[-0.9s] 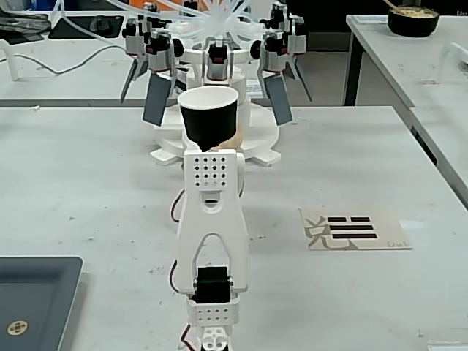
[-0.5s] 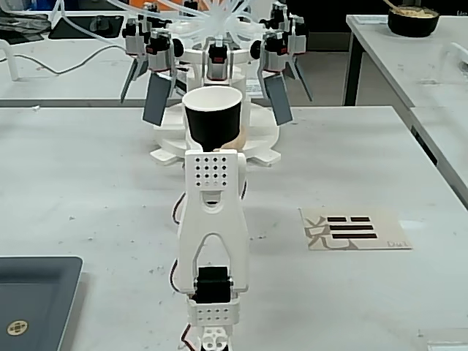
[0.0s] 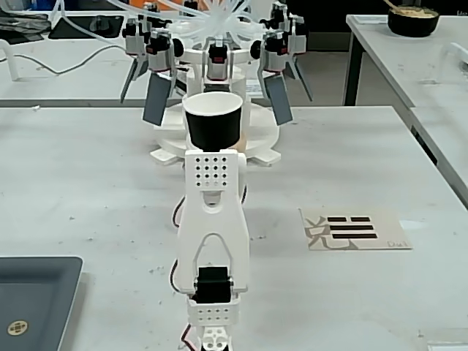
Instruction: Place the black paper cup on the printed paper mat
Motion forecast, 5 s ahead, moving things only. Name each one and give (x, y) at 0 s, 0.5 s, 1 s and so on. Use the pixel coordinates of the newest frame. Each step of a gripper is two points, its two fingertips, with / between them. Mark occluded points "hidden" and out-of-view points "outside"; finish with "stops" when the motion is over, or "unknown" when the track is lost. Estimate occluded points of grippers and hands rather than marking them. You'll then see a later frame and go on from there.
black paper cup: (214, 132) (215, 133) (215, 143) (222, 152) (233, 158) (260, 160) (293, 166) (324, 171) (343, 168) (353, 172) (358, 183)
gripper: (220, 144)/(220, 144) (220, 144)/(219, 144) (221, 149)/(217, 149) (223, 162)/(220, 162) (238, 172)/(235, 172) (266, 178)/(264, 178) (298, 182)/(296, 181) (329, 178)/(327, 177) (346, 173)/(344, 172) (352, 177)/(350, 176) (359, 189)/(358, 189)

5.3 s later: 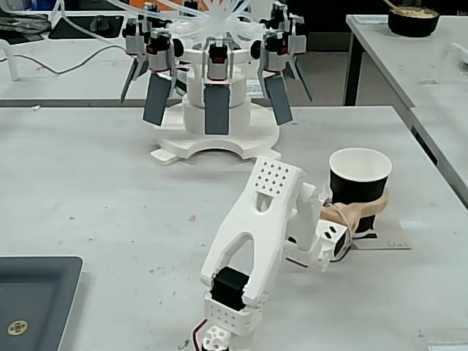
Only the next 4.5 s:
gripper: (359, 195)/(358, 195) (360, 196)/(355, 194) (374, 211)/(344, 198) (368, 202)/(335, 187) (351, 195)/(318, 181) (302, 171)/(285, 167) (244, 154)/(235, 153) (224, 139)/(216, 139) (219, 127)/(213, 127) (219, 128)/(218, 128)

